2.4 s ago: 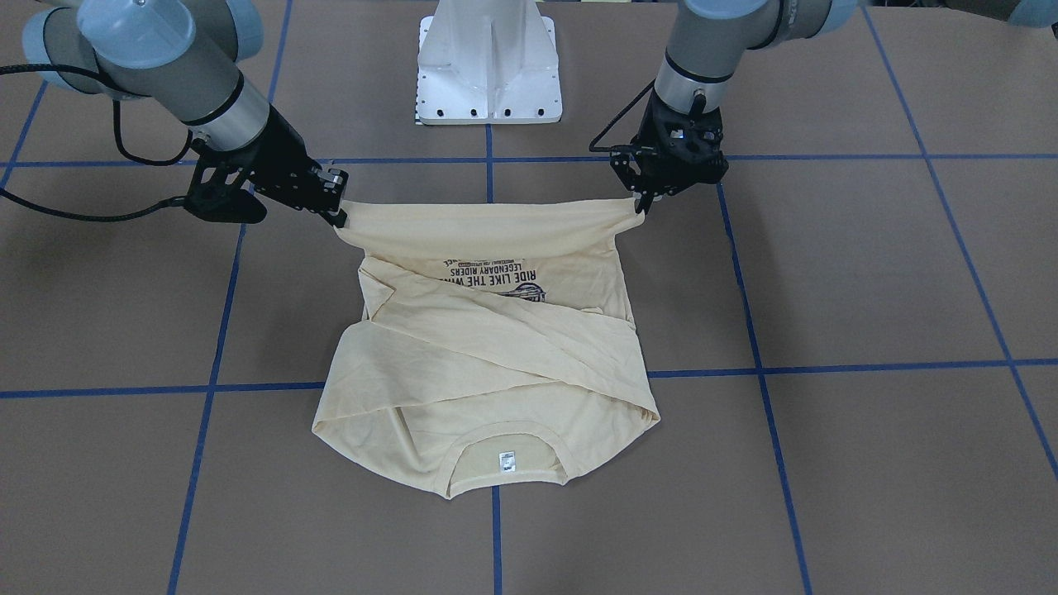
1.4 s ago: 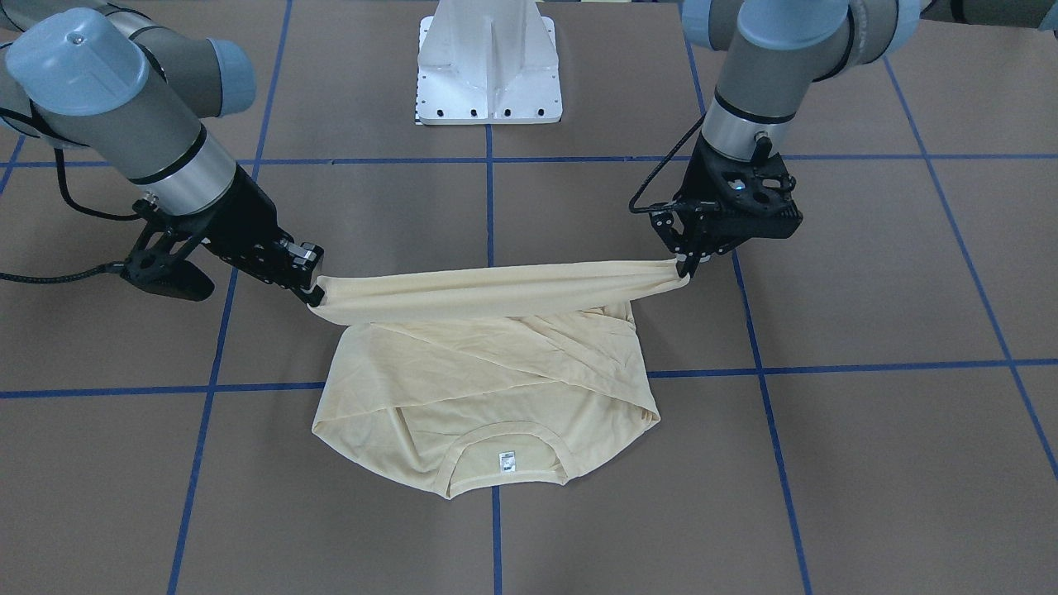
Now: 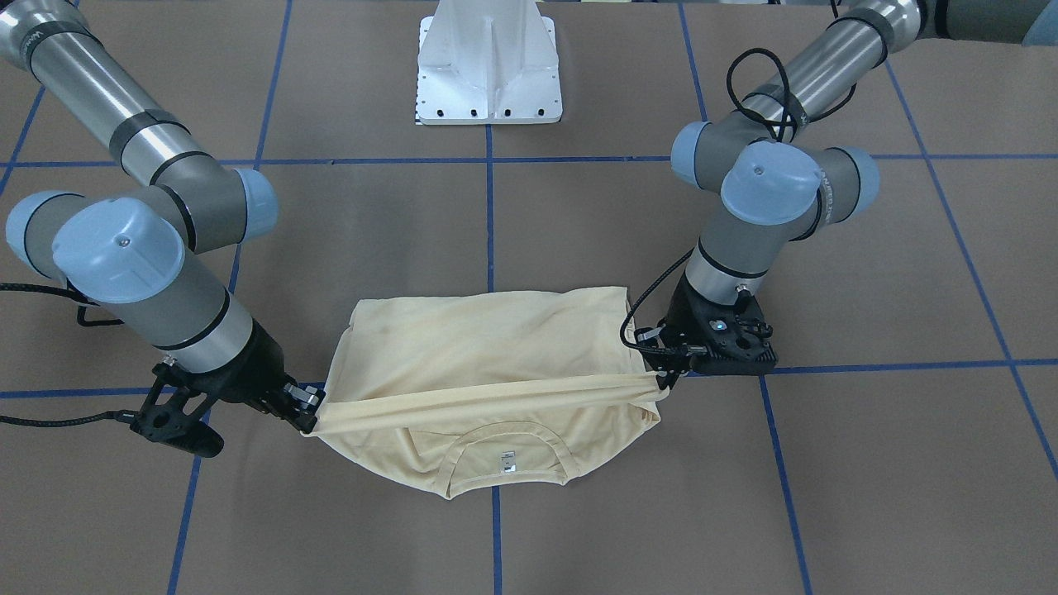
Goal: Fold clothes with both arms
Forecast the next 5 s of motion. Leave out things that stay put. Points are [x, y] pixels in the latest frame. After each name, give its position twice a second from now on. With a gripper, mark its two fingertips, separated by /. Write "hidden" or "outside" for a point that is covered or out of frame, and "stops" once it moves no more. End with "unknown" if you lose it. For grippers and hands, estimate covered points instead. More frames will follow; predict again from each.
cream T-shirt: [489, 385] [489, 385] [489, 385] [489, 385] [489, 385] [489, 385] [489, 385] [489, 384] [489, 382] [489, 380] [494, 346]
robot's left gripper: [662, 384]/[661, 384] [653, 396]/[651, 396] [637, 395]/[636, 394] [648, 393]/[623, 393] [674, 388]/[612, 386] [678, 376]/[616, 372] stops
robot's right gripper: [310, 426]/[310, 426] [322, 438]/[322, 438] [346, 431]/[345, 430] [362, 437]/[331, 431] [362, 433]/[303, 421] [364, 366]/[311, 357] [387, 328]/[337, 319] [390, 320]/[342, 312] [387, 317]/[363, 313] [387, 306]/[382, 305] [418, 259]/[413, 259]

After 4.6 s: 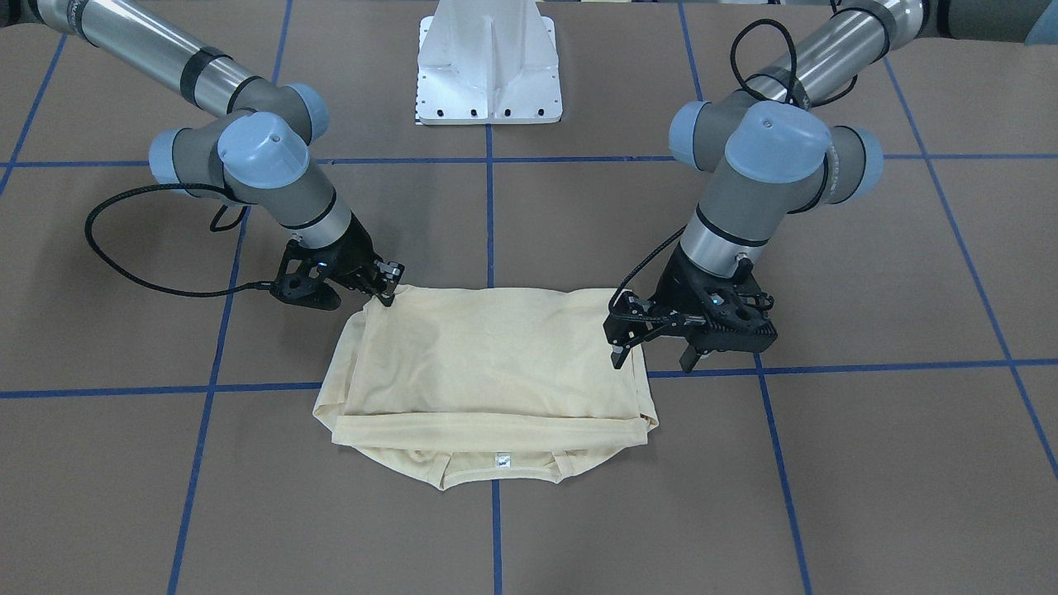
cream T-shirt: [489, 380] [495, 337] [501, 295] [506, 261] stops
robot's left gripper: [680, 369]/[617, 365] [680, 368]/[616, 364] [680, 368]/[616, 363] [681, 367]/[618, 363] [690, 353]/[628, 345] [671, 311]/[614, 303] [651, 284]/[600, 276] [654, 289]/[605, 282] [654, 294]/[608, 288] [651, 295]/[611, 290] [638, 295]/[617, 292]
robot's right gripper: [389, 302]/[385, 302] [428, 242]/[423, 242] [472, 168]/[467, 167] [500, 136]/[484, 134] [507, 170]/[460, 164] [470, 224]/[419, 221] [447, 248]/[393, 246] [445, 249]/[391, 248] stops

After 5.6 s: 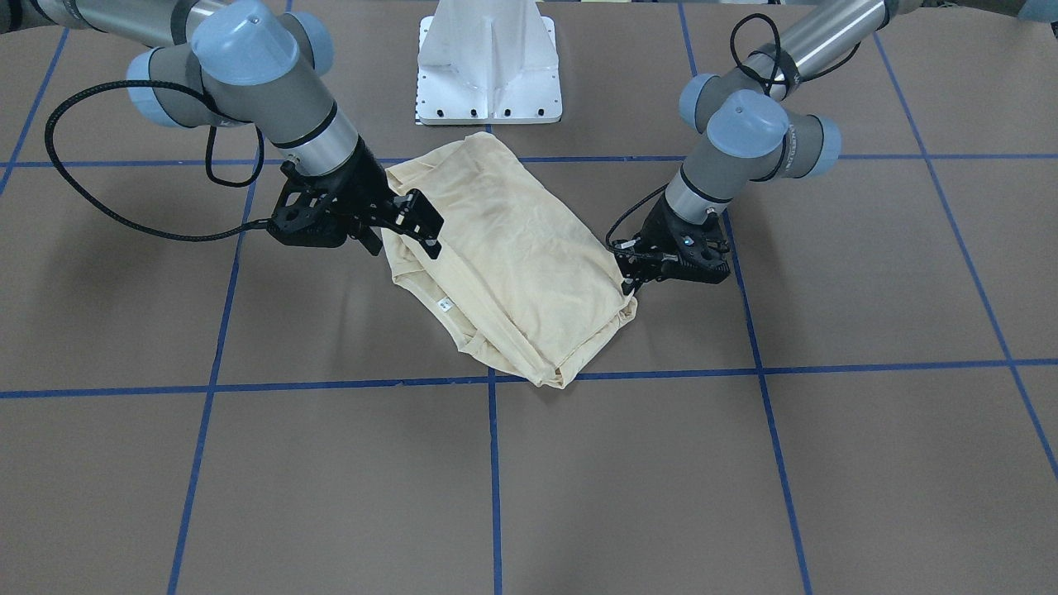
cream T-shirt: [504, 261] [509, 278] [516, 295] [525, 311] [534, 327] [541, 339] stops
robot's left gripper: [626, 292]/[625, 292] [622, 325]/[621, 325] [623, 390]/[621, 391] [625, 441]/[624, 441] [652, 451]/[617, 454] [702, 447]/[642, 451] [743, 397]/[684, 394] [760, 368]/[703, 363] stops
robot's right gripper: [435, 255]/[381, 253] [433, 257]/[379, 254] [431, 259]/[377, 256] [428, 260]/[374, 257] [424, 262]/[370, 258] [429, 259]/[376, 257] [457, 247]/[398, 249] [490, 255]/[433, 258] [499, 264]/[445, 268] [494, 267]/[441, 270] [482, 264]/[429, 266]

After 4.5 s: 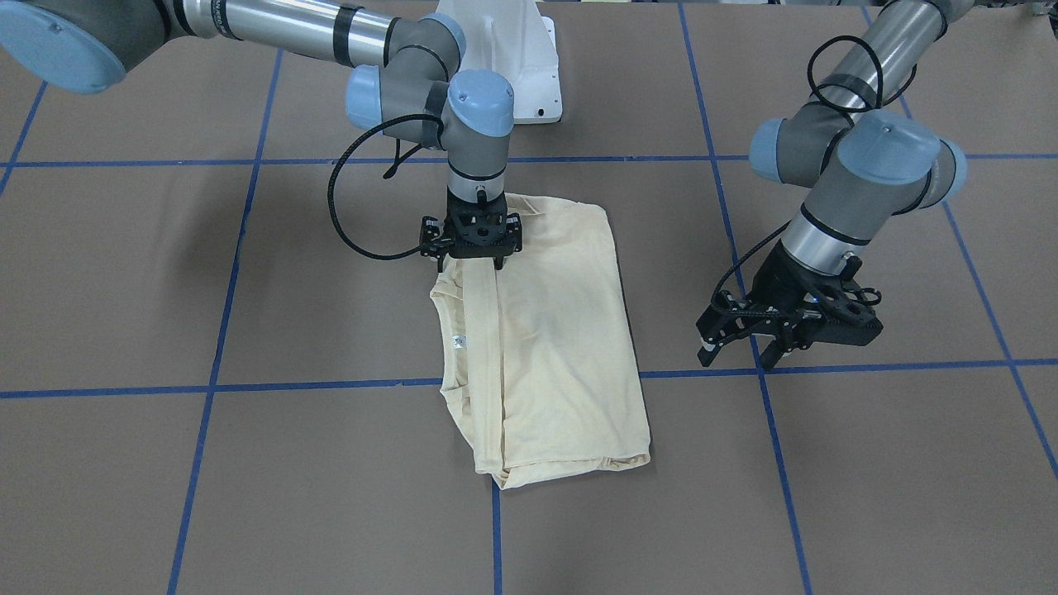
robot's right gripper: [495, 267]/[442, 270] [483, 264]/[430, 267] [468, 262]/[414, 264] [454, 269]/[399, 271] [461, 264]/[405, 268] [488, 262]/[434, 273] [481, 279]/[458, 286] [482, 286]/[463, 293] [485, 285]/[465, 293] [485, 282]/[467, 289] [474, 286]/[474, 286]

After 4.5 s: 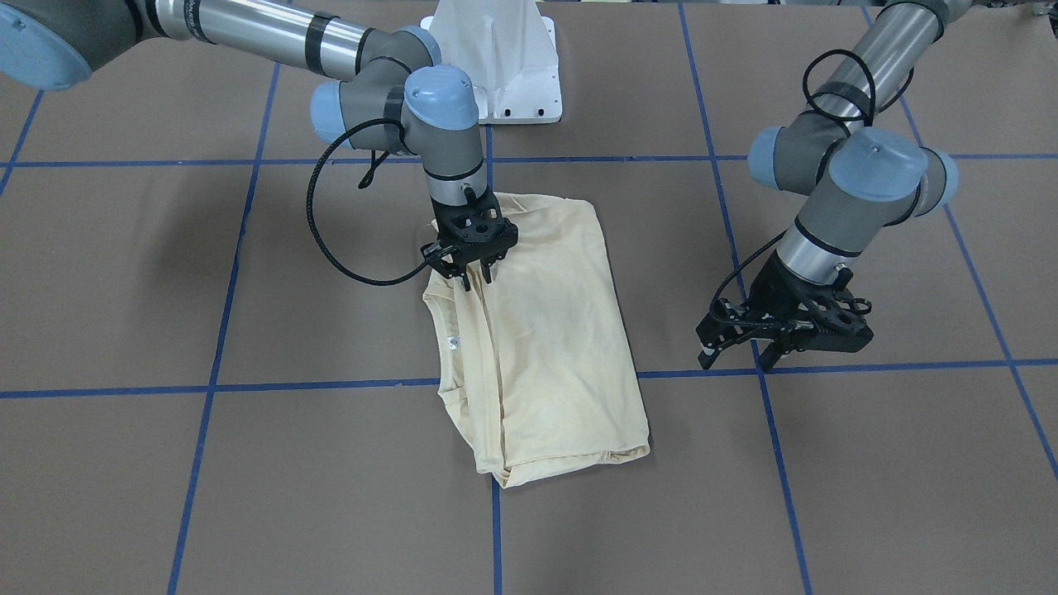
robot's right gripper: [486, 282]/[467, 289] [475, 285]/[473, 286] [470, 290]/[470, 290] [447, 291]/[446, 291] [422, 271]/[422, 271] [421, 273]/[409, 275] [462, 298]/[407, 311] [489, 356]/[428, 370] [492, 397]/[432, 410] [481, 406]/[422, 420] [470, 412]/[410, 426]

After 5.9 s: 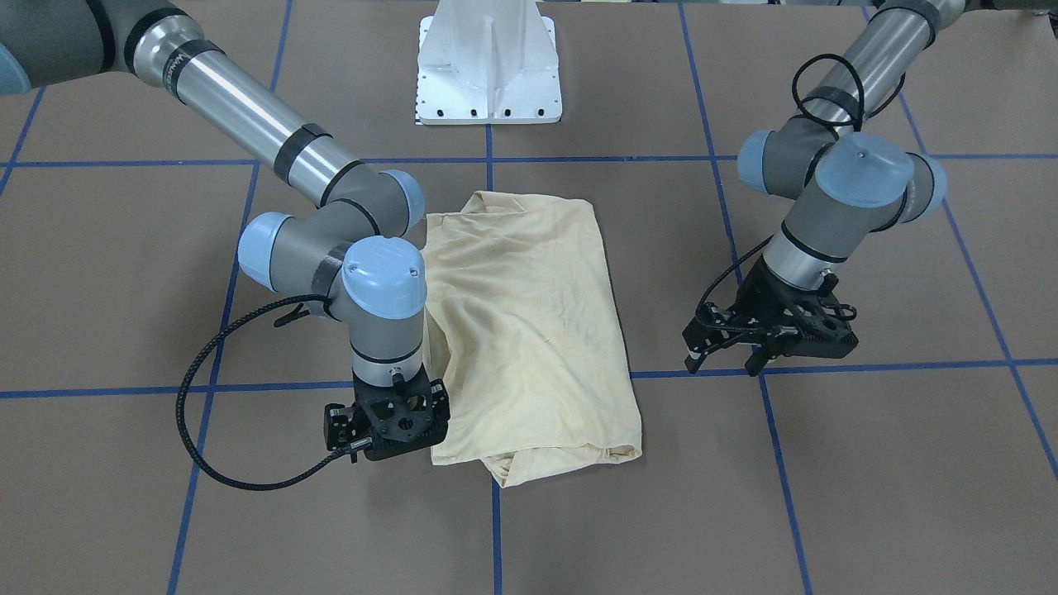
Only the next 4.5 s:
robot's right gripper: [421, 439]/[357, 457] [450, 398]/[386, 416] [465, 361]/[406, 377] [445, 362]/[388, 375] [422, 363]/[363, 376] [433, 346]/[372, 359] [442, 292]/[383, 290] [468, 248]/[420, 235] [456, 229]/[412, 211] [446, 217]/[408, 202]

